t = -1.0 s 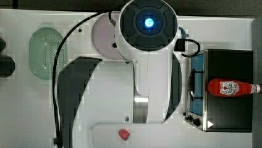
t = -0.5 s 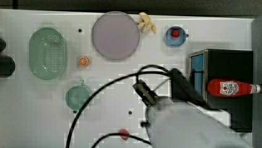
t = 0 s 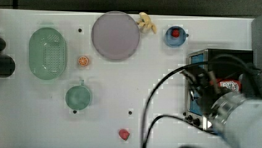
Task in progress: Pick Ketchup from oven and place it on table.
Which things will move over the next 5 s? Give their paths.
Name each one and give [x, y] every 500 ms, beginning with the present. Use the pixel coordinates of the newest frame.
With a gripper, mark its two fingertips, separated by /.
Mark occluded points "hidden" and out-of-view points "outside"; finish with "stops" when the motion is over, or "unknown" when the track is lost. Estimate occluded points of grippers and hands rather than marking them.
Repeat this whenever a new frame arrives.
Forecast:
red ketchup bottle: [233, 88] [233, 88] [233, 88] hidden hidden hidden [241, 83] [216, 35] hidden hidden hidden
gripper: [203, 103]/[189, 75] [225, 104]/[219, 79] [239, 103]/[237, 80] [228, 100]/[228, 79] [227, 100]/[228, 81] [227, 97]/[228, 82] [233, 92]/[230, 76] [203, 66]/[194, 47] [150, 68]/[138, 53] [144, 85]/[134, 74] [143, 89]/[135, 79]

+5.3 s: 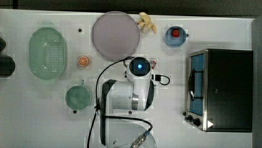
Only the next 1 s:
gripper: [142, 91]/[131, 79] [141, 83]/[128, 69] [145, 61]/[128, 42]

